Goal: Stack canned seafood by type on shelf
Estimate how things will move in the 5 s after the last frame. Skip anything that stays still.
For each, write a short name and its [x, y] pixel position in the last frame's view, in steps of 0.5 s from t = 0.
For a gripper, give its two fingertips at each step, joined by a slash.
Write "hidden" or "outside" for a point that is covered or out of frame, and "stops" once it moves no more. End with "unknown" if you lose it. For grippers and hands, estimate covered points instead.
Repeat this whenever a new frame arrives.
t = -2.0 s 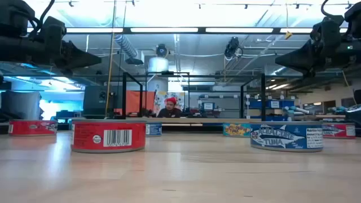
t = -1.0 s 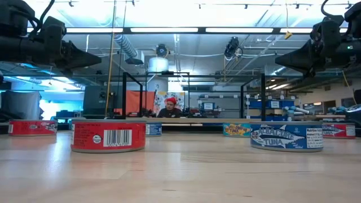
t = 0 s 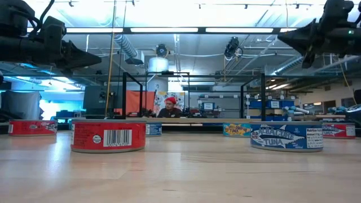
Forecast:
blue albacore tuna can: [287, 136] [287, 136] [287, 136] [287, 136] [287, 136] [287, 136] [287, 136] [287, 136] [287, 136] [295, 127] [296, 105]
robot's left gripper: [102, 61]/[102, 61] [101, 45]/[101, 45] [97, 27]/[97, 27] [102, 37]/[102, 36] [108, 54]/[108, 54] [113, 59]/[113, 59] stops
robot's right gripper: [278, 35]/[277, 37] [287, 2]/[286, 3] outside [238, 8]/[238, 9] [305, 66]/[305, 67] [329, 106]/[326, 107] [318, 99]/[305, 99] [333, 123]/[316, 121] [323, 130]/[319, 130] [324, 105]/[323, 105] [288, 54]/[288, 54]

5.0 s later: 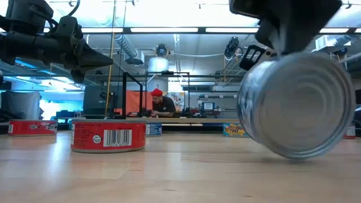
blue albacore tuna can: [296, 105] [290, 111] [293, 111] [295, 111] [296, 111] [297, 111] [297, 111] [297, 111] [300, 109] [256, 52] [208, 66]
robot's left gripper: [113, 62]/[113, 61] [113, 61]/[113, 61] [113, 62]/[113, 62] [113, 60]/[112, 60] [112, 62]/[112, 62] [112, 63]/[112, 63] [112, 67]/[112, 67] [112, 69]/[112, 69] [112, 69]/[112, 69] [112, 70]/[112, 70] [113, 76]/[113, 76]
robot's right gripper: [288, 54]/[288, 54] [264, 61]/[262, 66] outside/[260, 34] outside/[335, 35] outside/[327, 40] [301, 18]/[269, 54] [326, 46]/[279, 78] [315, 73]/[280, 90] [319, 66]/[294, 79] [258, 30]/[250, 39] [199, 59]/[196, 56]

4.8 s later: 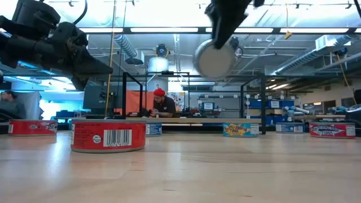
blue albacore tuna can: [214, 59] [200, 77] [193, 95] [196, 106] [192, 108] [192, 108] [194, 111] stops
robot's left gripper: [113, 71]/[113, 71] [112, 78]/[112, 78] [112, 79]/[112, 79] [112, 79]/[112, 79] [112, 79]/[112, 79] [112, 79]/[112, 79] [112, 79]/[113, 78] [112, 81]/[112, 81] stops
robot's right gripper: [217, 50]/[212, 50] [195, 66]/[194, 63] [198, 97]/[197, 93] [198, 105]/[197, 101] [193, 106]/[193, 102] [195, 109]/[196, 105] [198, 108]/[198, 105] [203, 104]/[203, 104] [201, 105]/[201, 105] [194, 108]/[195, 108] [193, 107]/[193, 107]

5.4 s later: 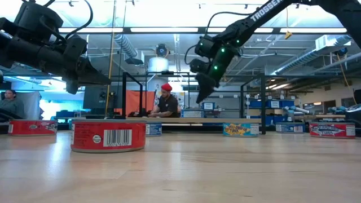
robot's left gripper: [111, 82]/[111, 82] [111, 83]/[111, 82] [111, 83]/[111, 83] [111, 83]/[111, 83] [111, 83]/[111, 83] [115, 71]/[115, 71] [120, 39]/[120, 39] [113, 25]/[113, 25] [111, 19]/[111, 19] [108, 29]/[108, 28] [98, 50]/[98, 49]
robot's right gripper: [198, 103]/[198, 103] [205, 106]/[205, 106] [205, 106]/[205, 106] [205, 106]/[205, 106] [202, 105]/[202, 105] [196, 92]/[196, 93] [184, 63]/[184, 63] [168, 43]/[168, 43] [157, 31]/[157, 31] [170, 21]/[170, 21] [197, 4]/[197, 4]

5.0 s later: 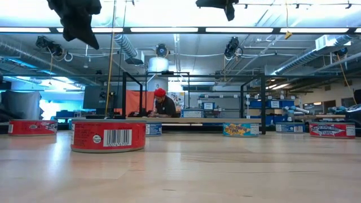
teal yellowfin tuna can: hidden hidden hidden hidden hidden hidden hidden hidden hidden [81, 117] [84, 110]
robot's left gripper: [98, 50]/[98, 49] [89, 81]/[89, 81] [78, 104]/[78, 104] [83, 108]/[85, 109] [79, 117]/[82, 119] [83, 117]/[86, 119] [87, 121]/[90, 123] [86, 122]/[87, 123] [85, 118]/[85, 118] [86, 107]/[86, 107] [90, 97]/[90, 97]

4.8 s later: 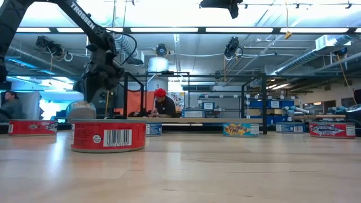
teal yellowfin tuna can: [81, 114] [88, 103] [91, 78] [130, 73] [169, 67] [190, 89] [197, 111] [198, 116] [199, 117] [201, 116] [203, 116]
robot's left gripper: [88, 102]/[88, 102] [95, 88]/[95, 88] [96, 61]/[96, 61] [123, 38]/[123, 38] [173, 39]/[173, 39] [194, 65]/[194, 65] [199, 84]/[199, 84] [201, 91]/[201, 91] [200, 86]/[200, 86] [199, 89]/[199, 88] [196, 68]/[196, 66]
robot's right gripper: [201, 5]/[201, 5] [201, 5]/[201, 5] [201, 3]/[201, 3] outside [219, 1]/[219, 1] outside outside outside outside outside outside

